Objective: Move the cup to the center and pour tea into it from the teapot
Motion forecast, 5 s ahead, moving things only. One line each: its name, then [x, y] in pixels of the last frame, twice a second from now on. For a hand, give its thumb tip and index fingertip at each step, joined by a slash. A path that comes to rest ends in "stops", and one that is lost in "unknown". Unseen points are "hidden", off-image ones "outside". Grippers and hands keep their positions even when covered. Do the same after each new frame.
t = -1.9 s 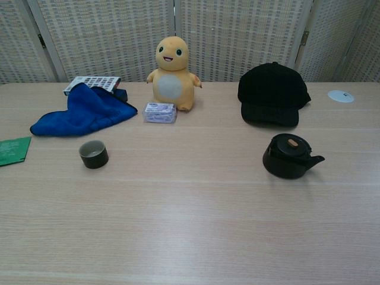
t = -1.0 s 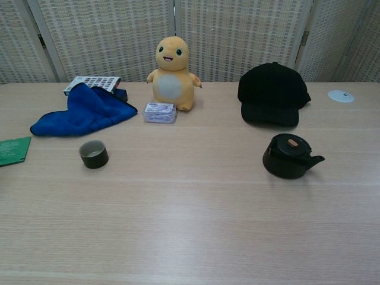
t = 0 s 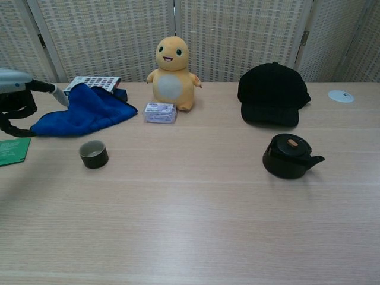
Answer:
small dark teacup: [94, 154] [94, 154] [94, 154] [94, 154] [93, 155] [93, 156] [107, 153] [137, 150] [156, 156] [171, 162] [176, 162]
left robot hand: [36, 134]/[67, 105] [69, 144]/[93, 125] [81, 154]/[100, 136] [85, 157]/[100, 140] [83, 160]/[100, 142] [84, 160]/[100, 143] [98, 158]/[116, 139] [128, 155]/[145, 136] [147, 162]/[165, 143] [163, 166]/[180, 148] [167, 166]/[186, 147]

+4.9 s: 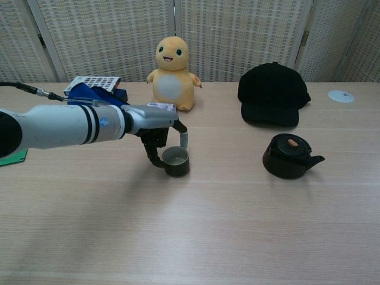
black teapot: [289, 156] [289, 156] [289, 156] [289, 156] [289, 156] [289, 156] [289, 156] [289, 156] [289, 156] [284, 154] [274, 149]
left robot hand: [166, 166]/[183, 148] [169, 166]/[191, 143] [170, 161]/[195, 126] [120, 128]/[145, 84] outside outside outside outside outside outside outside
right robot hand: outside outside outside outside outside outside outside [345, 162]/[290, 105] [322, 165]/[273, 113] [296, 166]/[249, 117] [269, 158]/[228, 111]

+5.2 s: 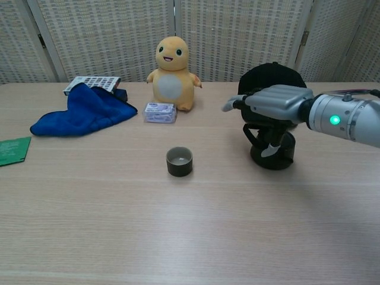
black teapot: [271, 147] [269, 145] [268, 144] [268, 144] [268, 144] [268, 144] [269, 142] [269, 142] [269, 142] [271, 143] [278, 143]
right robot hand: [262, 155]/[223, 110] [256, 147]/[224, 112] [265, 149]/[234, 121] [284, 155]/[244, 124] [258, 148]/[223, 111] [244, 139]/[215, 103] [237, 130]/[213, 98] [239, 127]/[226, 110] [247, 140]/[236, 124] [253, 145]/[243, 129] [263, 141]/[256, 126]

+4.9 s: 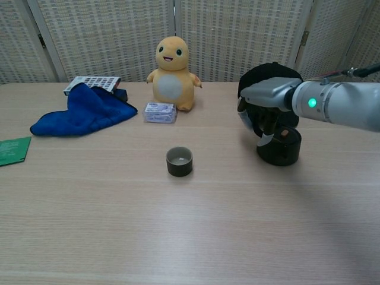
black teapot: [278, 143] [279, 144] [283, 143] [283, 143] [283, 143] [283, 143] [281, 148] [279, 154] [278, 156] [278, 156] [272, 150]
right robot hand: [258, 145]/[251, 129] [275, 132]/[270, 117] [325, 131]/[316, 115] [326, 135]/[309, 116] [328, 137]/[303, 117] [331, 139]/[306, 119] [337, 149]/[309, 127] [340, 159]/[309, 135] [334, 160]/[297, 130] [313, 163]/[274, 127] [298, 158]/[261, 122]

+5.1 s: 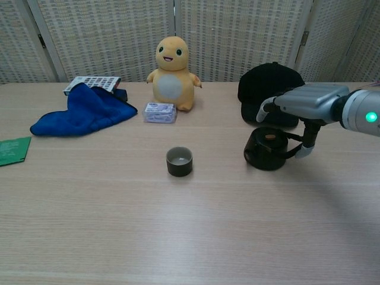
right robot hand: [296, 157]/[259, 121] [302, 154]/[267, 120] [304, 158]/[273, 128] [300, 166]/[274, 142] [286, 168]/[275, 148] [280, 165]/[286, 147] [284, 167]/[289, 148] [289, 170]/[290, 150] [293, 175]/[290, 151] [300, 181]/[294, 159] [306, 183]/[301, 166]

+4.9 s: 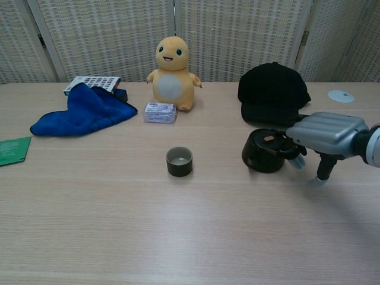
black teapot: [267, 150] [270, 153] [278, 157] [284, 153] [282, 147] [273, 140] [258, 134] [239, 129] [224, 127] [214, 123] [211, 119]
right robot hand: [308, 185]/[300, 168] [299, 175]/[304, 158] [281, 169]/[302, 144] [275, 156]/[304, 128] [266, 138]/[300, 116] [254, 125]/[289, 108] [237, 118]/[270, 103] [217, 118]/[245, 101] [200, 119]/[223, 101] [191, 119]/[210, 102] [186, 122]/[199, 106]

